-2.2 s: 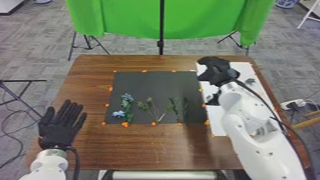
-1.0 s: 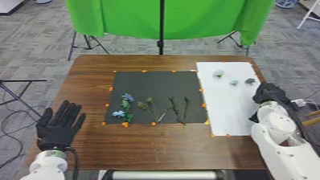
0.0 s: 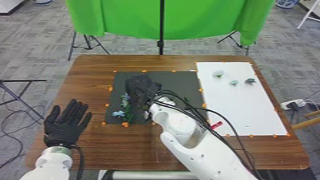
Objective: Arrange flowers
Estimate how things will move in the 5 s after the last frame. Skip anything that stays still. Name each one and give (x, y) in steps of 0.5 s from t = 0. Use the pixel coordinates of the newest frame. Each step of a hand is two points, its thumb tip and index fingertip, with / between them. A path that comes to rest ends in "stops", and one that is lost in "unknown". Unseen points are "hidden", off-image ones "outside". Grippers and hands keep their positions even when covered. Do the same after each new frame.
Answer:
small light blue flower head: (234, 83) (234, 83) (234, 83) (234, 83) hidden hidden hidden hidden hidden hidden (162, 109)
right robot hand: (131, 98)/(127, 93) (138, 103)/(135, 98) (142, 102)/(140, 94) (154, 95)/(153, 82) (185, 91)/(185, 82) (216, 88)/(217, 82) (221, 90)/(221, 85) (186, 98)/(184, 94) (169, 104)/(166, 100) (166, 108)/(162, 103) (167, 105)/(166, 93)

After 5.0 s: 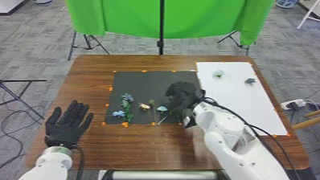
dark blue flower head: (250, 81) (250, 81) hidden hidden hidden hidden hidden (180, 102) stops
left robot hand: (58, 109)/(75, 102) (55, 110)/(73, 102) (50, 112)/(68, 105) (51, 111)/(70, 104) (53, 110)/(71, 103) (56, 109)/(74, 103) (55, 111)/(74, 105) (54, 107)/(73, 100) stops
right robot hand: (167, 105)/(166, 93) (242, 71)/(243, 56) (246, 80)/(247, 75) (241, 85)/(241, 80) (220, 86)/(218, 82) (179, 96)/(175, 91) (178, 102)/(175, 96) (198, 69)/(202, 55) (213, 77)/(214, 69) (213, 88)/(212, 84) (201, 102)/(199, 96)

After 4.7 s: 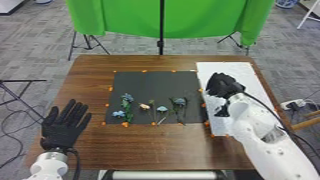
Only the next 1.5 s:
left robot hand: (55, 107)/(73, 100) (56, 106)/(74, 99) (54, 106)/(71, 99) (38, 102)/(60, 91)
right robot hand: (210, 94)/(207, 90) (196, 107)/(194, 100) (191, 105)/(195, 93) (230, 81)/(229, 61)

